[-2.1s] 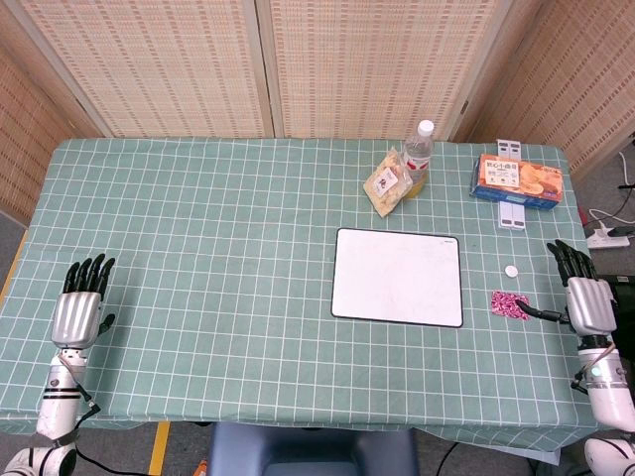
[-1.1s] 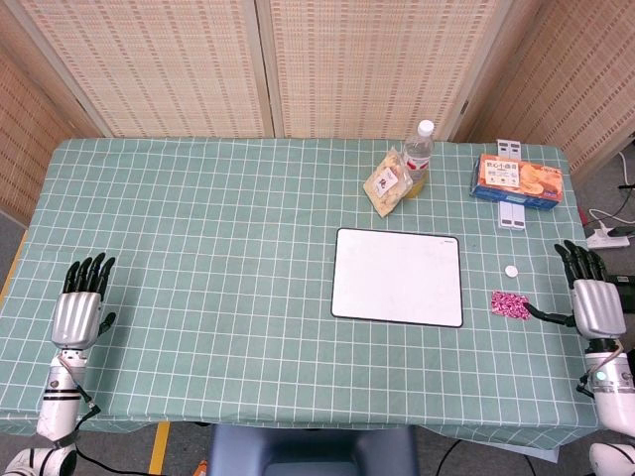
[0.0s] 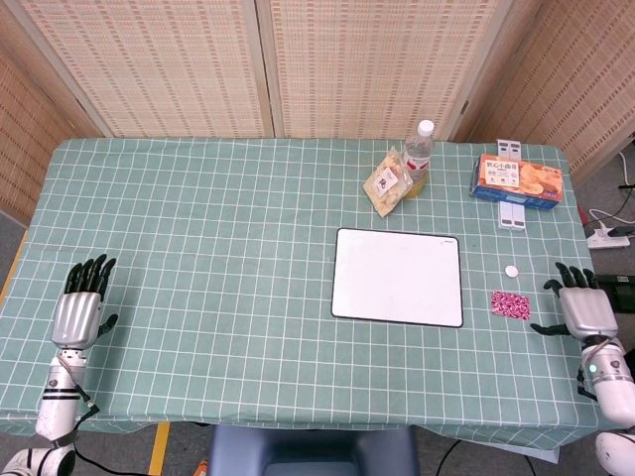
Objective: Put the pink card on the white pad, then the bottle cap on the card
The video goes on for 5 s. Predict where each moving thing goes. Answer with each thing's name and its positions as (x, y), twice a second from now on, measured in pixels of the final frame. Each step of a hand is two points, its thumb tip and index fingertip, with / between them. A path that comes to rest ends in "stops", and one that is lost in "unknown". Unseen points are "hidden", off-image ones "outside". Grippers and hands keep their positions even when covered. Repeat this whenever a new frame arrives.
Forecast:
pink patterned card: (510, 304) (510, 304) (510, 304) (510, 304) (510, 304) (510, 304) (510, 304) (510, 304) (509, 305) (508, 305) (485, 293)
right robot hand: (531, 325)/(545, 288) (536, 326)/(527, 270) (531, 327)/(523, 277) (523, 328)/(517, 284) (517, 326)/(513, 287) (515, 324)/(512, 289) (516, 323)/(514, 291) (517, 322)/(515, 293) (516, 322)/(515, 293) (515, 321)/(514, 295) (493, 306)/(490, 280)

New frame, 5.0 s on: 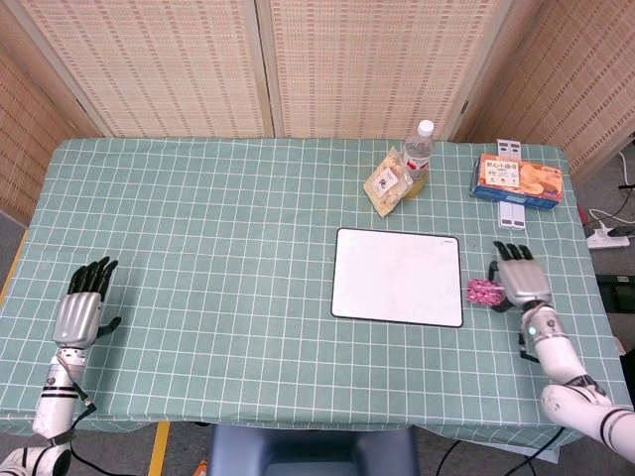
pink patterned card: (485, 293) (421, 270) (407, 270) stops
right robot hand: (493, 306)/(490, 280) (430, 284)/(424, 255) (418, 285)/(409, 250) (456, 277)/(450, 238) (517, 279)/(520, 252) (507, 282)/(519, 259) (512, 282)/(520, 258) (518, 285)/(519, 258) (512, 283)/(513, 258) stops

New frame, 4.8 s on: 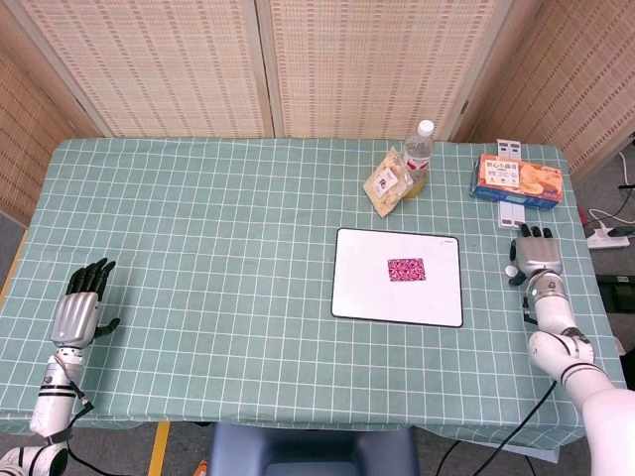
white bottle cap: (511, 271) (511, 271) (511, 271) (511, 271) (510, 270) (485, 268) (442, 266) (424, 265) (413, 267) (409, 270) (407, 273)
right robot hand: (510, 282)/(512, 260) (509, 282)/(512, 261) (508, 281)/(511, 263) (508, 281)/(511, 264) (506, 279)/(510, 263) (482, 276)/(485, 260) (439, 274)/(441, 258) (421, 273)/(422, 257) (410, 275)/(411, 259) (413, 276)/(410, 252) (449, 272)/(453, 229)

